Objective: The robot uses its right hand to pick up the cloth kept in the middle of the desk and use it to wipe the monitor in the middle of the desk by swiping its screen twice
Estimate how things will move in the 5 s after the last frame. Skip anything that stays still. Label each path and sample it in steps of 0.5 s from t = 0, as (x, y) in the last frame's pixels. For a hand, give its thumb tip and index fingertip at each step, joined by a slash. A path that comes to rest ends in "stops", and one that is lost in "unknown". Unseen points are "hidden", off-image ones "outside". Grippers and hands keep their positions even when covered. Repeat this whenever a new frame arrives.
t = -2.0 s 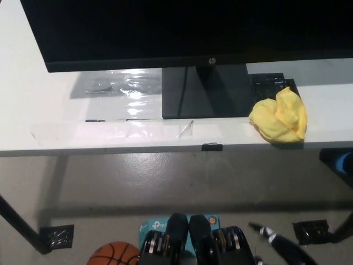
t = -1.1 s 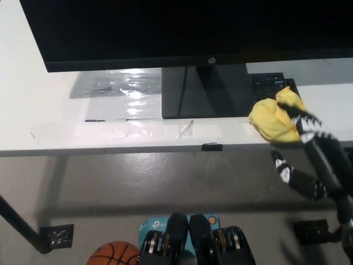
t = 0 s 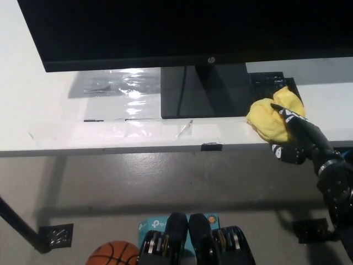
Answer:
yellow cloth: (276, 118) (262, 132) (264, 132) (276, 101) (303, 37) (352, 32) (339, 6) (278, 3) (237, 5) (158, 11) (162, 10)
black HP monitor: (197, 41) (197, 41) (197, 41) (197, 41) (197, 41) (197, 41) (197, 41) (192, 40) (190, 39) (195, 39) (195, 39)
right robot hand: (271, 140)/(271, 104) (257, 120)/(252, 110) (262, 119)/(257, 112) (280, 91)/(280, 84) (312, 31)/(321, 26) outside outside outside outside (144, 6)/(152, 2) (148, 6)/(154, 1)

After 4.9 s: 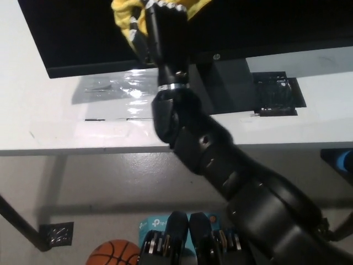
yellow cloth: (153, 12) (184, 4) (237, 6) (265, 9) (238, 8) (166, 6) (138, 15) (189, 42) (230, 66) (252, 89) (263, 103)
right robot hand: (137, 8)/(142, 1) (178, 1)/(185, 0) (233, 0)/(240, 0) (259, 3)/(266, 0) (231, 1)/(238, 0) (159, 0)/(166, 0) (130, 8)/(133, 6) (180, 44)/(180, 36) (224, 73)/(220, 63) (256, 91)/(249, 84) (270, 104)/(266, 97)

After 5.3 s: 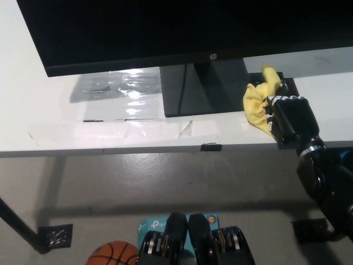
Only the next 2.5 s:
yellow cloth: (265, 102) (251, 103) (254, 105) stops
right robot hand: (269, 107)/(264, 100) (254, 121)/(248, 86) (277, 100)/(270, 59) (313, 183)/(311, 150) (270, 220)/(274, 196) (267, 223)/(260, 212)

